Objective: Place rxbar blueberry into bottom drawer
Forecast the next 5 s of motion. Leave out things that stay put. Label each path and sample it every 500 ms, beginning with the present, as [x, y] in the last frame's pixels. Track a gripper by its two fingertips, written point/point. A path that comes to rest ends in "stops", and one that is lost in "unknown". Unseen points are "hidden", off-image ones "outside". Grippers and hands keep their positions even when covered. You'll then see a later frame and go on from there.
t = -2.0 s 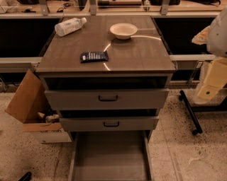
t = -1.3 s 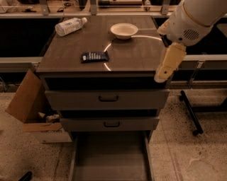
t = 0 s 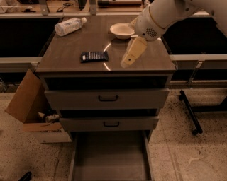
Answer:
dark blue rxbar blueberry: [94, 57] [94, 57] [94, 57] [94, 57] [94, 57] [94, 57] [94, 57] [94, 57] [96, 53] stops
robot gripper with yellow fingers: [124, 65]/[129, 26] [115, 64]/[121, 27] [106, 63]/[112, 29] [103, 65]/[111, 34] [100, 65]/[110, 37] [97, 65]/[108, 38] [94, 65]/[105, 39] [92, 62]/[99, 45] [92, 55]/[94, 48] [93, 48]/[93, 44] [96, 45]/[96, 42]

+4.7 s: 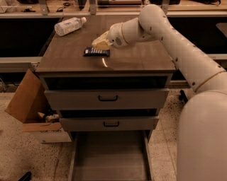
robot gripper with yellow fingers: [93, 45]/[93, 43] [97, 46]/[96, 43] [98, 49]/[98, 46] [97, 53]/[100, 46] [94, 58]/[105, 41] [93, 59]/[106, 39] [92, 57]/[101, 43] [93, 55]/[98, 45] stops

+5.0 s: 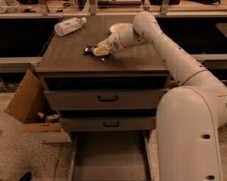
dark blue rxbar blueberry: [97, 51] [97, 51] [97, 51] [91, 41] [87, 35] [94, 45] [95, 47] [99, 62] [103, 77] [103, 89] [103, 102]
robot gripper with yellow fingers: [94, 53]/[97, 46] [94, 53]/[97, 46] [94, 53]/[97, 46] [87, 44]/[90, 34] [83, 38]/[86, 27] [90, 49]/[92, 37] [91, 52]/[93, 40] [95, 67]/[97, 54] [98, 82]/[101, 69] [99, 95]/[101, 82] [99, 108]/[101, 95]

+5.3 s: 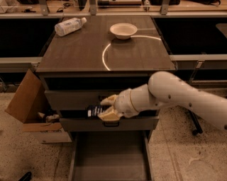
dark blue rxbar blueberry: [103, 111] [101, 124] [101, 130] [101, 136] [101, 147] [102, 153] [103, 156] [105, 157] [108, 160] [107, 162] [108, 165]
robot gripper with yellow fingers: [99, 116]/[101, 103] [98, 130]/[100, 118] [98, 135]/[100, 123] [98, 140]/[100, 129] [99, 151]/[101, 140] [100, 156]/[103, 146] [101, 158]/[104, 149] [103, 160]/[107, 151] [106, 162]/[109, 154] [105, 164]/[108, 156] [106, 168]/[112, 154]

